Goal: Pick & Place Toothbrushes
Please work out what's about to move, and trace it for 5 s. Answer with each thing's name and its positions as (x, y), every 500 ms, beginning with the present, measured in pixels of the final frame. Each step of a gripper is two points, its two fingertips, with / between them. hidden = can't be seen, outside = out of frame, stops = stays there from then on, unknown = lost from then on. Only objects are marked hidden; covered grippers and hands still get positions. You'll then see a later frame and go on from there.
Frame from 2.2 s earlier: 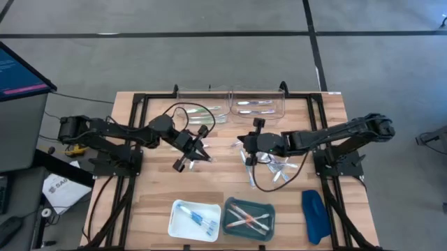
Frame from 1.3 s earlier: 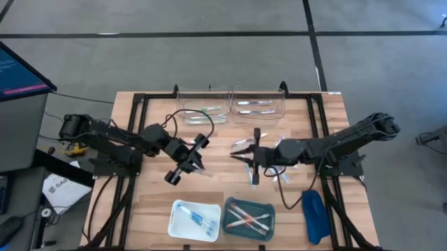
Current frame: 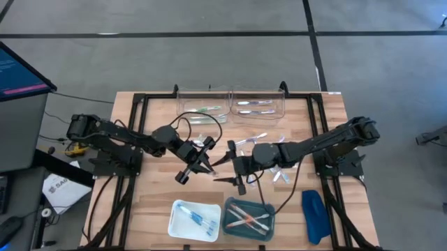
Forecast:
wrapped orange toothbrush: (208, 172) (209, 173) (209, 174) (211, 175) (215, 176) (224, 184) (237, 199) (243, 210) (244, 216) stops
robot's left gripper: (216, 174)/(216, 174) (215, 174)/(215, 174) (215, 176)/(215, 176) (215, 176)/(215, 176) (217, 171)/(207, 181) (213, 148)/(204, 162) (208, 136)/(205, 150) (208, 142)/(205, 156) stops
robot's right gripper: (213, 181)/(211, 167) (217, 183)/(215, 174) (215, 181)/(215, 178) (215, 180)/(215, 179) (217, 180)/(217, 180) (227, 181)/(227, 181) (243, 197)/(243, 197) (245, 213)/(245, 213) (252, 215)/(252, 215) stops

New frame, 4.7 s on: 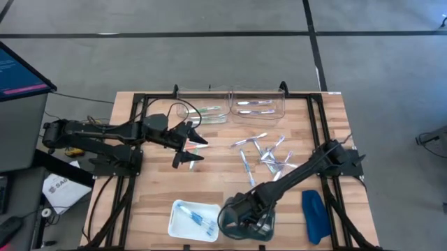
robot's left gripper: (208, 144)/(204, 159) (208, 144)/(204, 159) (208, 144)/(204, 159) (208, 144)/(204, 159) (208, 144)/(204, 159) (208, 144)/(204, 159) (208, 146)/(204, 161) (208, 146)/(204, 161) (208, 146)/(204, 161) (208, 146)/(204, 161) (195, 149)/(195, 162)
robot's right gripper: (250, 219)/(250, 219) (250, 218)/(251, 217) (246, 220)/(249, 214) (232, 222)/(233, 218) (234, 215)/(234, 215) (233, 214)/(233, 214) (234, 217)/(234, 217) (233, 214)/(233, 214) (235, 208)/(235, 208) (236, 208)/(236, 208) (229, 181)/(229, 181)

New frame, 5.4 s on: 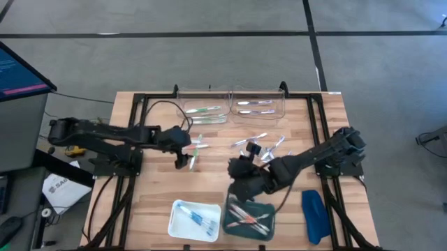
wrapped green toothbrush: (196, 152) (196, 152) (196, 152) (196, 150) (196, 147) (196, 147) (195, 146) stops
robot's left gripper: (190, 143)/(193, 156) (188, 137)/(193, 149) (189, 138)/(193, 149) (189, 142)/(192, 150) (190, 142)/(190, 144) (189, 140)/(191, 146) (187, 134)/(190, 141) (183, 133)/(186, 139) (181, 135)/(184, 141) (178, 134)/(181, 138) (180, 136)/(180, 137)
robot's right gripper: (229, 163)/(230, 161) (243, 157)/(244, 156) (243, 201)/(242, 200) (240, 196)/(239, 194) stops

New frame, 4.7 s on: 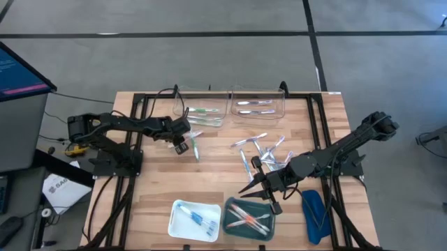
wrapped orange toothbrush: (186, 139) (186, 140) (186, 138) (194, 145) (202, 160) (213, 168) (215, 169) (215, 169) (216, 168) stops
robot's left gripper: (179, 135)/(181, 138) (180, 136)/(180, 137) (184, 134)/(184, 135) (192, 140)/(192, 140) (204, 159)/(204, 159) (217, 172)/(217, 172) (217, 171)/(217, 172) (217, 171)/(217, 172) (218, 169)/(218, 169) (219, 166)/(219, 166) (219, 165)/(219, 166)
robot's right gripper: (240, 197)/(239, 193) (240, 197)/(239, 194) (240, 197)/(239, 194) (240, 197)/(239, 194) (239, 195)/(238, 192) (232, 180)/(232, 177) (227, 174)/(227, 167) (220, 175)/(221, 160) (216, 173)/(218, 159) (216, 171)/(217, 157) (216, 168)/(217, 160)

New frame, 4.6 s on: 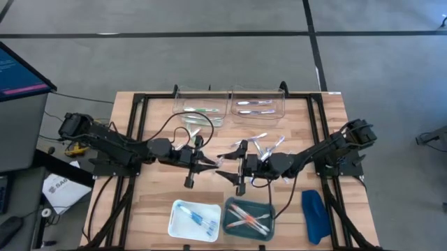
wrapped orange toothbrush: (218, 165) (218, 165) (218, 166) (218, 167) (221, 168) (223, 169) (226, 170) (238, 187) (252, 204) (247, 216) (247, 217)
robot's left gripper: (219, 166)/(219, 166) (219, 166)/(219, 166) (219, 165)/(219, 167) (216, 160)/(214, 168) (213, 155)/(210, 172) (212, 139)/(214, 155) stops
robot's right gripper: (215, 171)/(217, 157) (216, 167)/(216, 162) (216, 165)/(216, 164) (216, 165)/(216, 164) (216, 165)/(216, 164) (216, 165)/(216, 164) (223, 168)/(223, 167) (233, 183)/(233, 182) (247, 205)/(247, 204) (242, 216)/(242, 215) (245, 211)/(245, 210)

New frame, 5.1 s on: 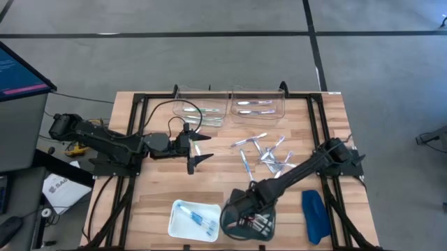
robot's right gripper: (245, 211)/(245, 210) (245, 209)/(245, 208) (242, 210)/(242, 209) (243, 212)/(243, 211) (243, 212)/(243, 211) (245, 218)/(245, 217) (242, 216)/(243, 214) (237, 219)/(241, 209) (243, 211)/(246, 199) (253, 199)/(256, 187) (250, 185)/(254, 172)

